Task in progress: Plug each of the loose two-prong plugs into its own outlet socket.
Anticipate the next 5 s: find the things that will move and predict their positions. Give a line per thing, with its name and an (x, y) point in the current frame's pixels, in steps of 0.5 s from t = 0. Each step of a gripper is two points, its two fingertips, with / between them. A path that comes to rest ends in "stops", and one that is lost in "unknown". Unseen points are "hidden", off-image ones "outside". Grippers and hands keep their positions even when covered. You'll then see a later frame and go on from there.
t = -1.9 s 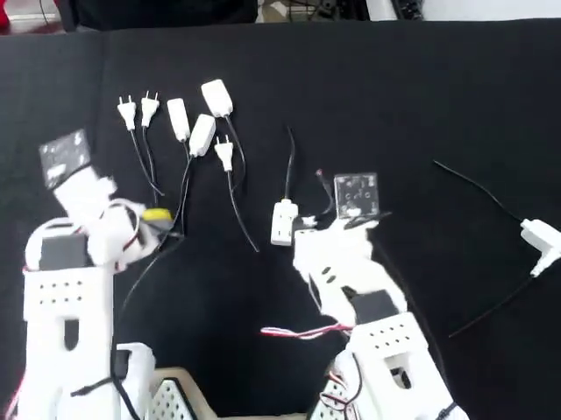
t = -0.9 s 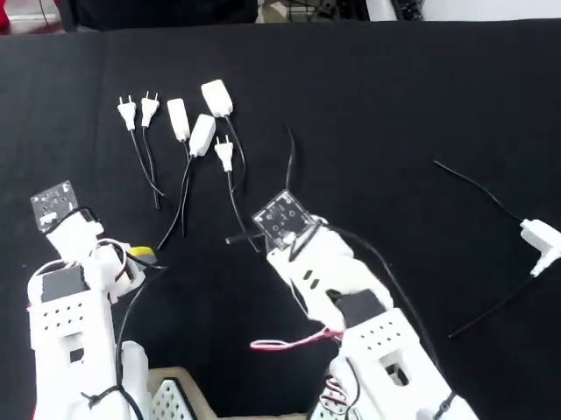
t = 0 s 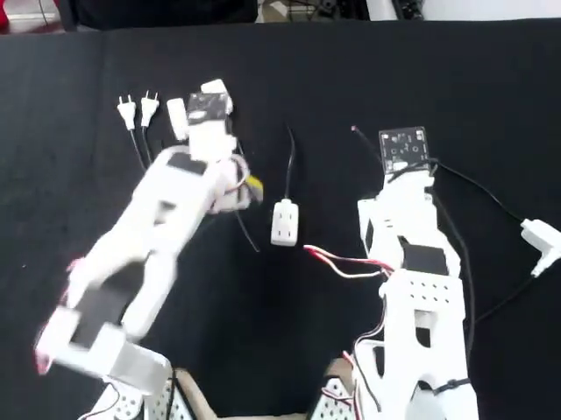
white outlet socket with black cord: (284, 221) (283, 222) (277, 229) (272, 254) (273, 253) (273, 251) stops
white two-prong plug with black cord: (394, 197) (394, 197) (394, 197) (394, 197) (394, 197) (394, 197) (422, 203) (425, 213) (425, 213) (426, 213) (430, 214)
left gripper: (259, 187)/(238, 186) (305, 187)/(275, 185) (284, 198)/(269, 196) (254, 224)/(245, 220) (250, 232)/(244, 224) (246, 241)/(242, 228) (245, 269)/(245, 237) (262, 270)/(271, 236) (264, 270)/(275, 236) (266, 269)/(280, 236) (275, 266)/(285, 234)
right gripper: (386, 199)/(402, 196) (386, 199)/(402, 196) (386, 199)/(402, 197) (386, 199)/(402, 197) (386, 199)/(402, 197) (386, 199)/(402, 197) (413, 204)/(430, 204) (416, 213)/(433, 213) (416, 213)/(433, 213) (417, 213)/(434, 213) (421, 213)/(438, 214)

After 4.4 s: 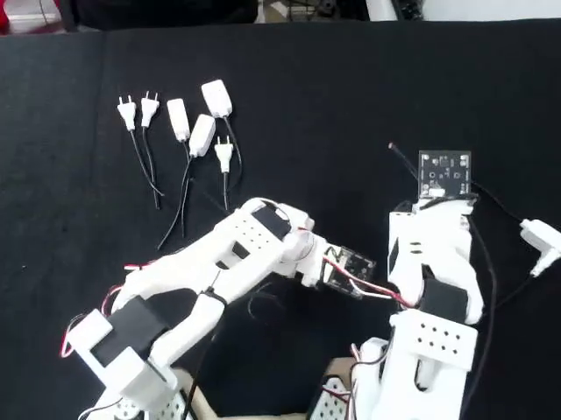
white two-prong plug with black cord: (425, 213) (429, 213) (433, 214) (437, 215) (437, 215) (437, 215) (436, 215) stops
left gripper: (265, 270)/(279, 236) (273, 266)/(284, 234) (281, 263)/(290, 232) (289, 260)/(295, 230) (283, 260)/(288, 236) (286, 264)/(278, 245) (279, 275)/(265, 255) (267, 287)/(252, 266) (259, 295)/(243, 273) (259, 282)/(244, 262) (248, 282)/(232, 260)
right gripper: (416, 213)/(433, 213) (420, 213)/(437, 214) (424, 214)/(441, 215) (428, 214)/(444, 216) (428, 214)/(444, 216) (428, 214)/(444, 216) (427, 214)/(444, 216) stops

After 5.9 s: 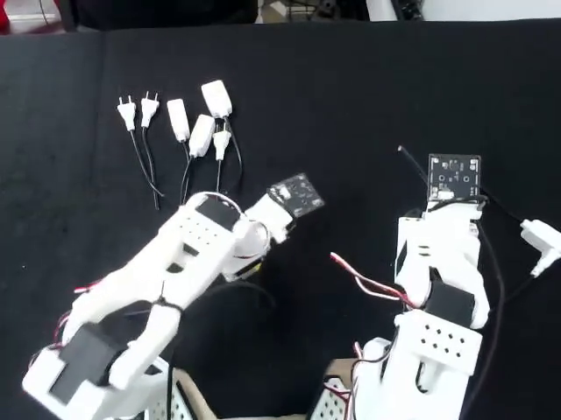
white outlet socket with black cord: (228, 267) (258, 259) (263, 253) hidden (247, 256) (241, 253) (242, 251) (258, 253) stops
white two-prong plug with black cord: (432, 217) (432, 217) (432, 217) (432, 217) (432, 217) (432, 217) (432, 217) (432, 217) (413, 218) (383, 222) (303, 236)
left gripper: (258, 268)/(242, 249) (279, 261)/(263, 244) (288, 256)/(271, 240) (271, 295)/(256, 274) (263, 269)/(246, 247) (258, 270)/(238, 244) (253, 270)/(236, 242) (251, 266)/(249, 240) (257, 249)/(248, 231) (248, 236)/(234, 227) (158, 257)/(146, 256)
right gripper: (423, 216)/(440, 218) (423, 216)/(440, 218) (423, 216)/(440, 218) (423, 216)/(440, 218) (423, 216)/(440, 218) (423, 216)/(440, 218) (423, 216)/(440, 218) (423, 216)/(440, 218) (404, 219)/(420, 218) (374, 224)/(390, 220) (294, 240)/(309, 232)

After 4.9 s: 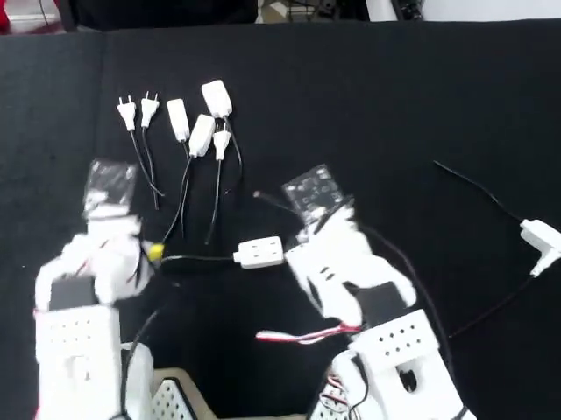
white two-prong plug with black cord: (307, 235) (281, 239) (276, 249) (273, 249) (270, 250) (272, 249) (276, 231) (281, 192) (286, 152) (298, 121) (302, 126)
left gripper: (160, 252)/(148, 251) (144, 281)/(134, 279) (144, 281)/(134, 279) (145, 283)/(135, 280) stops
right gripper: (298, 241)/(313, 232) (272, 242)/(288, 234) (267, 251)/(283, 244) (265, 252)/(281, 244) (263, 258)/(279, 248) (266, 258)/(281, 248) (269, 239)/(284, 231) (275, 201)/(290, 193) (280, 163)/(295, 155) (291, 129)/(306, 122) (296, 133)/(311, 126)

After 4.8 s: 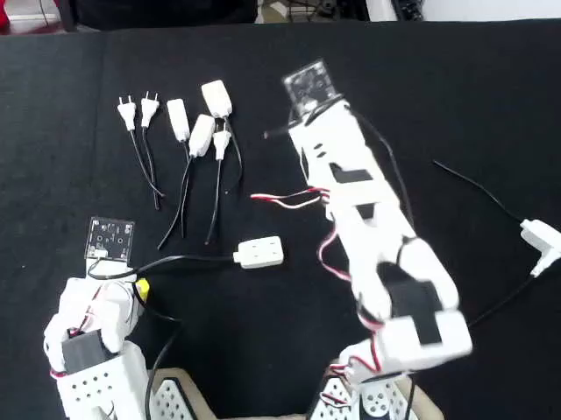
white two-prong plug with black cord: (306, 104) (297, 160) (292, 199) (294, 218) (290, 221) (288, 228) (286, 235) (277, 246) stops
right gripper: (299, 109)/(314, 102) (291, 169)/(306, 162) (287, 210)/(302, 202) (287, 226)/(302, 218) (282, 225)/(298, 218) (280, 232)/(296, 226) (278, 239)/(294, 233) (269, 249)/(285, 243) (273, 247)/(288, 241) stops

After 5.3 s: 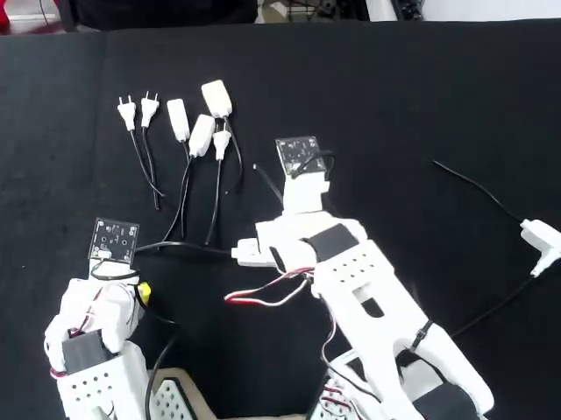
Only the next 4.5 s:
white outlet socket with black cord: (256, 254) (256, 254) (256, 254) (255, 254) (254, 255) (277, 261) (371, 245) (451, 242) (475, 251) (472, 253)
white two-prong plug with black cord: (280, 244) (280, 244) (280, 244) (278, 245) (274, 245) (294, 249) (387, 235) (468, 235) (490, 244) (486, 247)
right gripper: (273, 245)/(288, 241) (273, 246)/(288, 241) (273, 246)/(289, 241) (270, 246)/(286, 242) (266, 247)/(282, 242) (286, 250)/(302, 246) (379, 236)/(395, 234) (460, 235)/(476, 235) (482, 243)/(498, 245) (478, 246)/(494, 248)

